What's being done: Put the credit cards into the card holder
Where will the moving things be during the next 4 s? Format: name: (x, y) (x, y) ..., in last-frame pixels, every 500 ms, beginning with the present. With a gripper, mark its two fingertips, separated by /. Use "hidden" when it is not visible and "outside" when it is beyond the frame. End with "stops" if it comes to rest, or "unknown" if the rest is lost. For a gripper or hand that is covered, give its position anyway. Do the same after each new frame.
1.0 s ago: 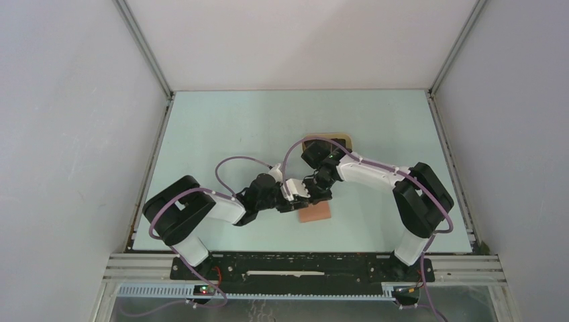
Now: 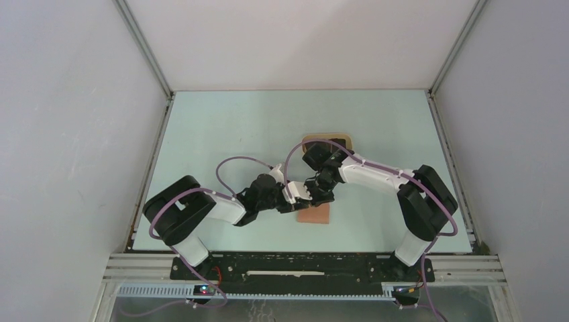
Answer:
robot's left gripper: (307, 205)/(307, 205) (307, 205)/(307, 205) (307, 205)/(307, 205) (307, 205)/(307, 205) (306, 204)/(308, 204) (283, 182)/(291, 186) (244, 162)/(264, 173) (216, 160)/(241, 167) (206, 162)/(230, 163)
robot's right gripper: (315, 206)/(315, 206) (314, 207)/(314, 207) (314, 208)/(314, 208) (314, 209)/(314, 209) (318, 215)/(314, 205) (345, 184)/(349, 161) (377, 157)/(394, 141) (384, 145)/(400, 136) (383, 147)/(399, 138)

